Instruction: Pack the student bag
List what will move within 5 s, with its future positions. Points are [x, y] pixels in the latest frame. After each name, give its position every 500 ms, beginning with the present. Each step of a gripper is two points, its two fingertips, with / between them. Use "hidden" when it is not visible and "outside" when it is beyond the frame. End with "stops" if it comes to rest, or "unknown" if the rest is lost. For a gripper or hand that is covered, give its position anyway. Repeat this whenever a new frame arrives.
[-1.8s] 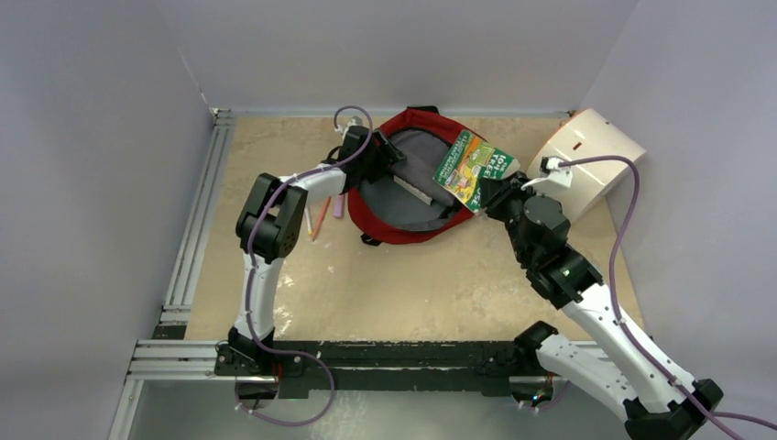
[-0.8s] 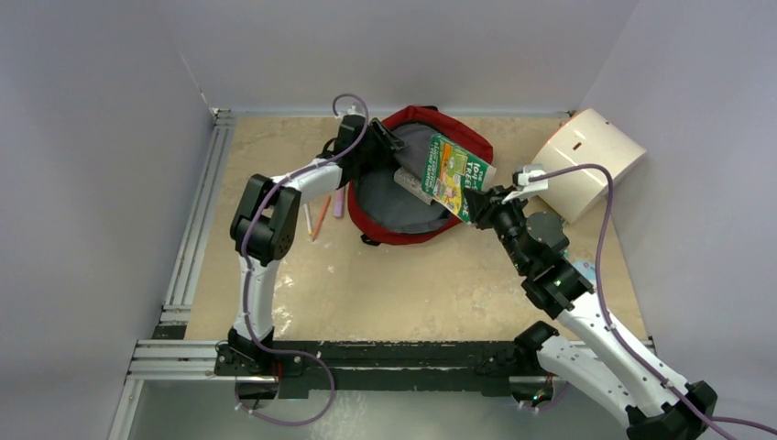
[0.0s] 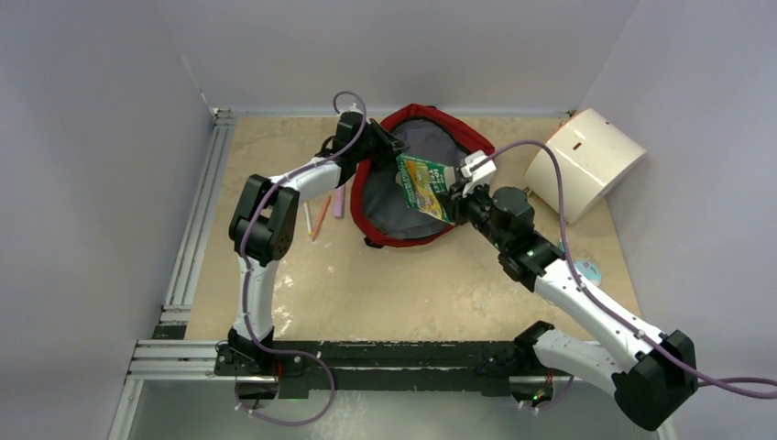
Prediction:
green book: [430, 188] [419, 181] [420, 168] hidden [431, 163] [433, 169] [435, 175] hidden hidden hidden hidden
robot's left gripper: [407, 146]/[408, 145] [410, 138]/[410, 137] [412, 135]/[413, 135] [413, 132]/[414, 131] [413, 129]/[413, 128] [403, 136]/[404, 135] [402, 141]/[402, 140] stops
robot's right gripper: [438, 191]/[444, 188] [421, 178]/[426, 174] [426, 162]/[431, 159] [428, 157]/[433, 153] [430, 158]/[434, 153] [437, 162]/[439, 158] [436, 169]/[438, 166] [433, 168]/[435, 164] [427, 171]/[430, 167] [414, 180]/[426, 165] [405, 183]/[426, 163]

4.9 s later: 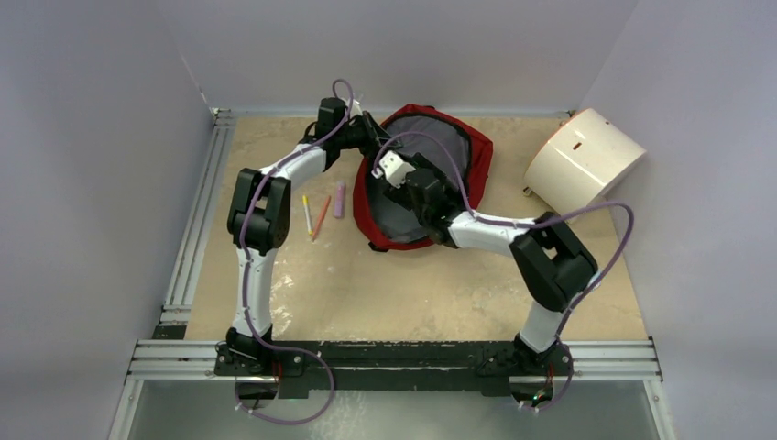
robot's left gripper: [401, 146]/[401, 145] [395, 156]/[400, 151] [377, 161]/[391, 150] [351, 191]/[370, 183] [354, 193]/[374, 186] [352, 194]/[372, 188] [350, 197]/[371, 191] [350, 197]/[371, 192] [350, 197]/[370, 192] [350, 201]/[370, 195] [349, 211]/[364, 207]
robot's right gripper: [406, 184]/[426, 164] [414, 167]/[443, 159] [441, 142]/[469, 146] [441, 132]/[467, 137] [437, 144]/[462, 148] [428, 148]/[445, 151] [440, 147]/[446, 147] [451, 152]/[451, 152] [439, 162]/[439, 162] [427, 193]/[431, 191] [438, 175]/[447, 172]

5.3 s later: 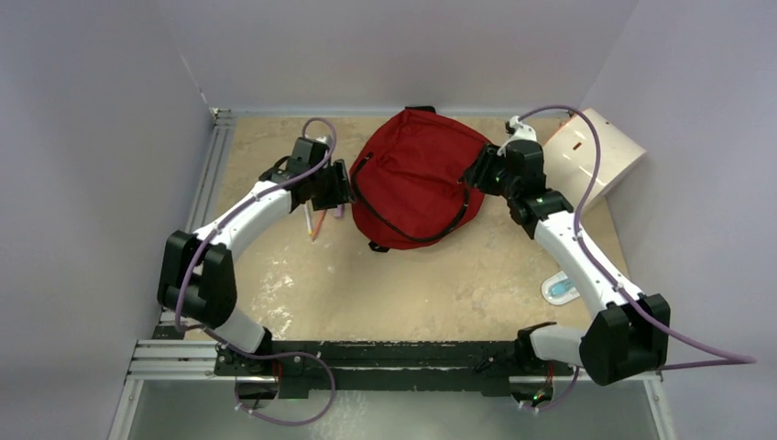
robot's left gripper: [338, 204]/[355, 200] [335, 193]/[354, 190] [376, 185]/[395, 186] [373, 191]/[392, 193] [373, 192]/[392, 193] [374, 193]/[392, 194] [383, 195]/[401, 197] [401, 200]/[417, 203] [389, 202]/[407, 201] [380, 219]/[397, 217] [400, 233]/[418, 228]
robot's right gripper: [466, 171]/[480, 175] [467, 182]/[483, 189] [464, 192]/[477, 196] [463, 188]/[469, 190] [462, 192]/[466, 193] [464, 197]/[464, 197] [457, 203]/[457, 203] [445, 214]/[445, 214] [421, 223]/[422, 223] [434, 202]/[442, 204] [446, 207]/[455, 211]

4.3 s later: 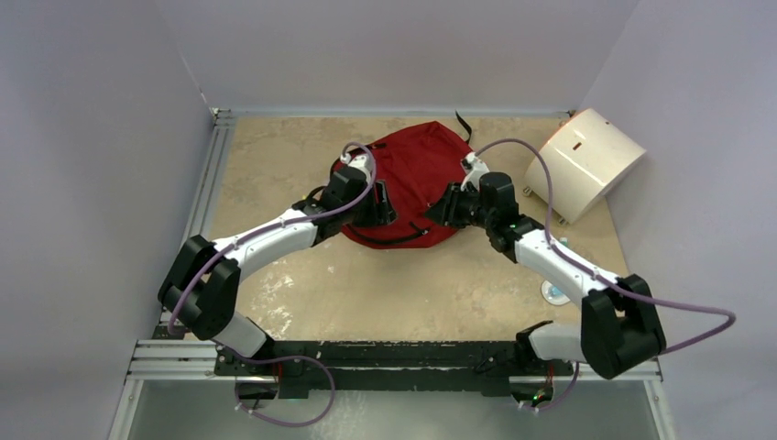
robot's left gripper: [379, 217]/[396, 215] [392, 229]/[409, 225] [403, 230]/[420, 224] [407, 230]/[421, 224] [415, 228]/[423, 225] [421, 226]/[422, 225] [418, 224]/[420, 224] [418, 221]/[419, 221] [404, 221]/[405, 221] [378, 221]/[380, 221] [357, 210]/[358, 210]
robot's right gripper: [425, 212]/[431, 212] [444, 203]/[453, 206] [447, 222]/[456, 227] [447, 222]/[456, 227] [447, 222]/[456, 228] [446, 226]/[459, 233] [440, 227]/[454, 238] [443, 232]/[444, 233] [444, 230]/[444, 230] [455, 227]/[455, 227] [469, 221]/[469, 221]

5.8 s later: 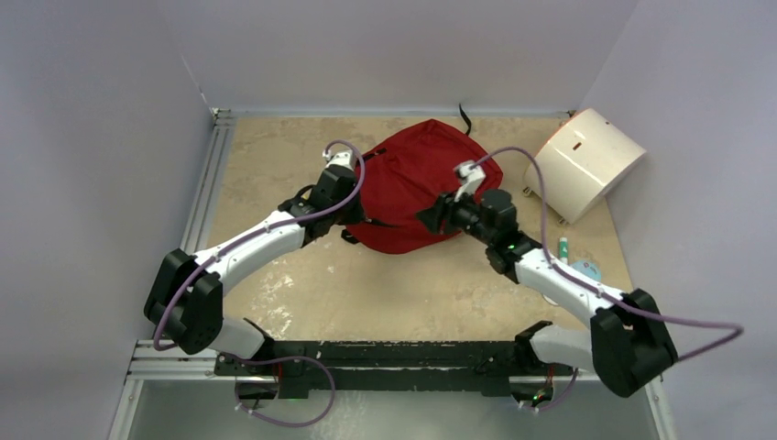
robot's left gripper: [361, 211]/[363, 211] [361, 212]/[362, 212] [361, 212]/[362, 212] [361, 212]/[362, 212] [356, 207]/[358, 206] [334, 189]/[335, 189] [340, 171]/[341, 171] [344, 175]/[345, 175] [349, 177]/[351, 177] stops
robot's right gripper: [417, 212]/[429, 207] [387, 216]/[395, 197] [374, 230]/[378, 209] [382, 223]/[382, 222] [389, 226]/[389, 226] [399, 230]/[399, 230] [405, 237]/[408, 225] [375, 218]/[391, 201] [349, 200]/[370, 188] [347, 202]/[359, 195] [354, 205]/[354, 205]

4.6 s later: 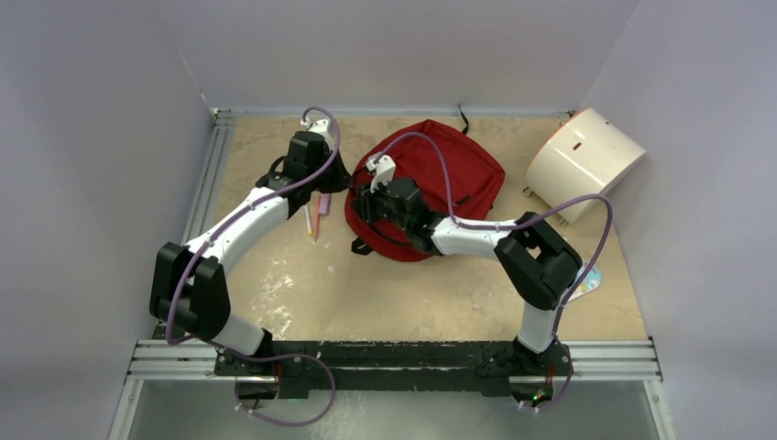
red backpack: [424, 190] [425, 194] [428, 201] [427, 209] stops
robot's left gripper: [351, 180]/[352, 179] [351, 182]/[352, 182] [355, 188]/[356, 187] [364, 183]/[365, 183] [371, 176]/[372, 176] [374, 175]/[376, 175] [338, 147]/[359, 144] [327, 164]/[347, 159] [384, 193]/[404, 193] [446, 176]/[464, 185] [463, 192]/[480, 205]
robot's right gripper: [351, 202]/[357, 198] [357, 211]/[357, 211] [367, 234]/[367, 234] [374, 248]/[374, 248] [377, 253]/[377, 253] [378, 252]/[378, 252] [367, 248]/[368, 246] [367, 214]/[377, 205] [459, 173]/[470, 178] [495, 206]/[503, 212] [498, 217]/[504, 222]

